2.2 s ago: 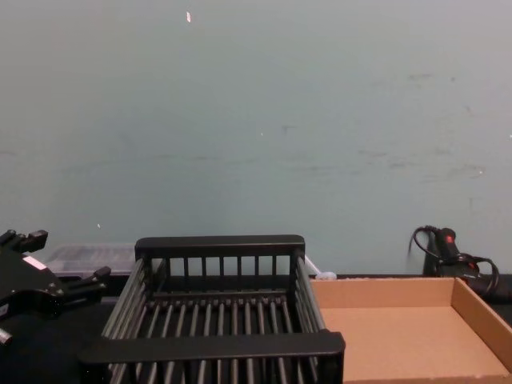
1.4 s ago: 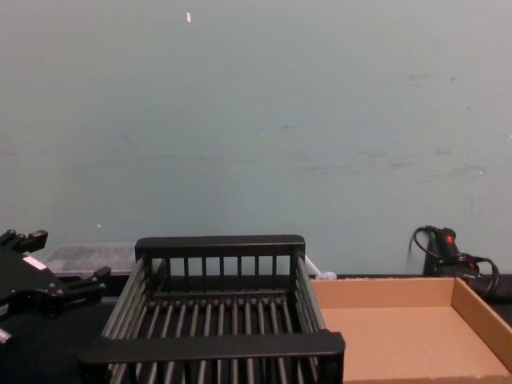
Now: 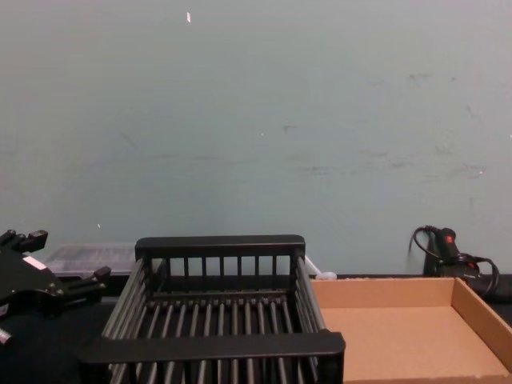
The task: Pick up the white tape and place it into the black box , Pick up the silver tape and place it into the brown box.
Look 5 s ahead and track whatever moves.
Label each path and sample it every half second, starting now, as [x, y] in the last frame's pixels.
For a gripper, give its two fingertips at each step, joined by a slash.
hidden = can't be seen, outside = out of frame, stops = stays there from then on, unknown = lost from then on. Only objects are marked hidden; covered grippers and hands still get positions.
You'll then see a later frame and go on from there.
white tape roll: hidden hidden hidden [477, 343] [461, 304] [438, 290] [381, 265] [318, 256] [276, 255] [274, 281] [249, 357]
right gripper: outside outside outside [504, 322]/[510, 315] [483, 285]/[490, 278] [461, 272]/[468, 266] [402, 246]/[409, 239] [339, 235]/[347, 228] [297, 230]/[305, 223] [295, 231]/[309, 221] [283, 237]/[319, 217]

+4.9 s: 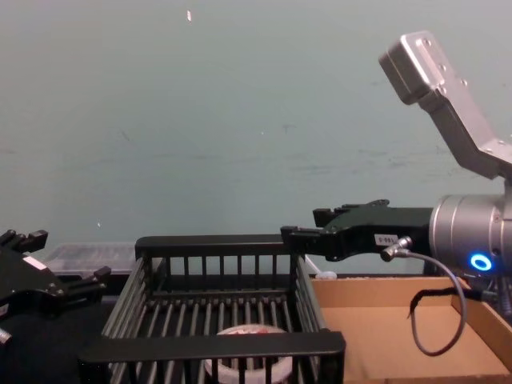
right gripper: [285, 236]/[317, 218] [278, 242]/[329, 213] [328, 244]/[378, 214] [397, 319]/[438, 271] [408, 374]/[437, 349] [418, 382]/[443, 380] outside outside outside outside outside

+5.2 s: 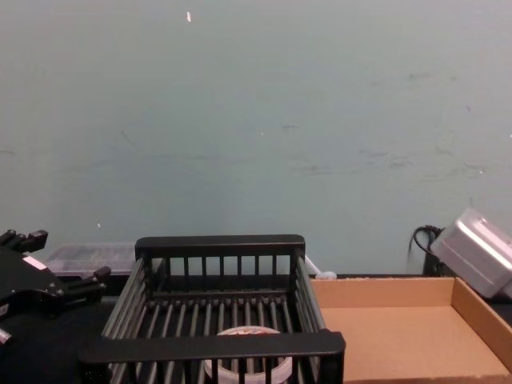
silver tape roll: hidden hidden hidden hidden [421, 343] [422, 325] [423, 323] [423, 339] [422, 353] stops
right gripper: outside outside outside outside [421, 349]/[433, 343] [424, 308]/[437, 300] [421, 299]/[443, 287] [414, 303]/[449, 283] [413, 305]/[458, 280] [435, 300]/[480, 275] [458, 295]/[502, 270]

